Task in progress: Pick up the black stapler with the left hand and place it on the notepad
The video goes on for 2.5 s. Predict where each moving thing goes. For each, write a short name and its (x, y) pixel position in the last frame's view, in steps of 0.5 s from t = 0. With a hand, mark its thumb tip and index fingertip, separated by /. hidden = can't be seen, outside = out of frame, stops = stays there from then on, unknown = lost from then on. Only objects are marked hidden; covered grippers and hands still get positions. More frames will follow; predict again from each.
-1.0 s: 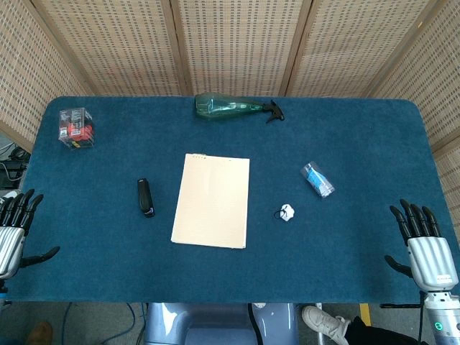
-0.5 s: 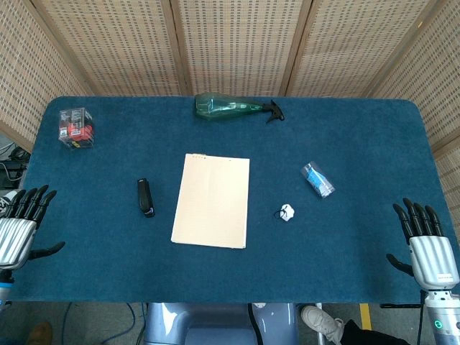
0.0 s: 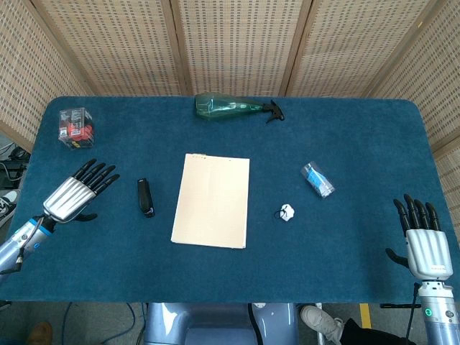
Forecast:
black stapler: (146, 198) (146, 198) hidden hidden (194, 199) (198, 207)
left robot hand: (97, 215)/(119, 175) (132, 211)/(165, 183) (145, 210)/(163, 204) (156, 204)/(170, 204) (190, 211)/(202, 211) (204, 224)/(232, 223)
right robot hand: (386, 249)/(395, 200) (395, 244)/(404, 196) (400, 244)/(412, 195) (402, 244)/(416, 195) (408, 243)/(423, 193) (412, 243)/(428, 194)

